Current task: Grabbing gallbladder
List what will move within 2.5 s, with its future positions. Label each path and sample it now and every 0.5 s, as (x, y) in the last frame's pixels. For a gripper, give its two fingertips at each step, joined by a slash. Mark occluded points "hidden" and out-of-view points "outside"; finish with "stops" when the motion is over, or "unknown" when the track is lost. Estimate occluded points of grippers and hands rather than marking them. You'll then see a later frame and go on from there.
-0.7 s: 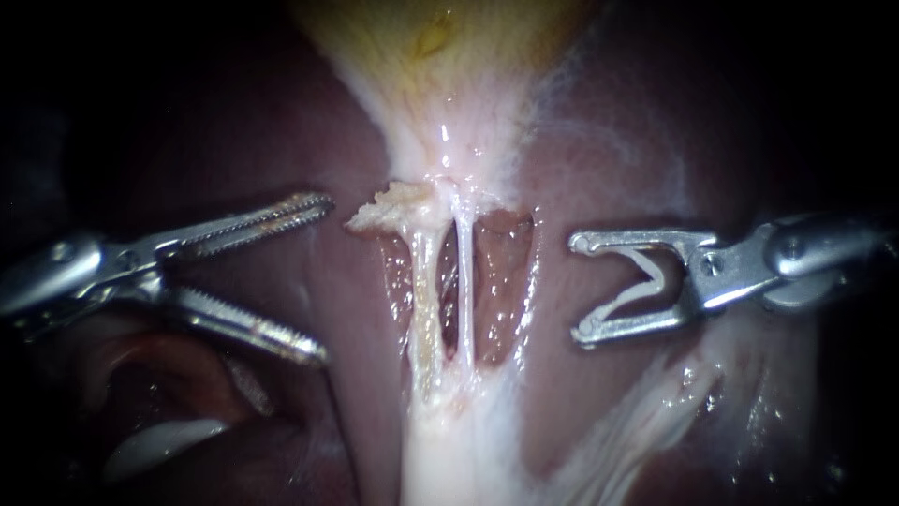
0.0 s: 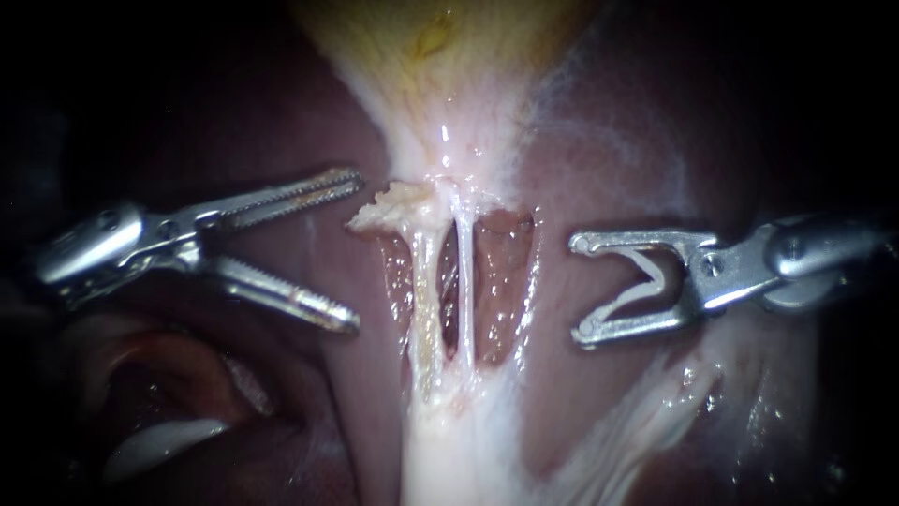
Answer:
left gripper: (360, 179)/(355, 323) (398, 175)/(391, 283) (420, 207)/(417, 243) (394, 199)/(392, 230) (368, 191)/(366, 216) (353, 187)/(351, 208)

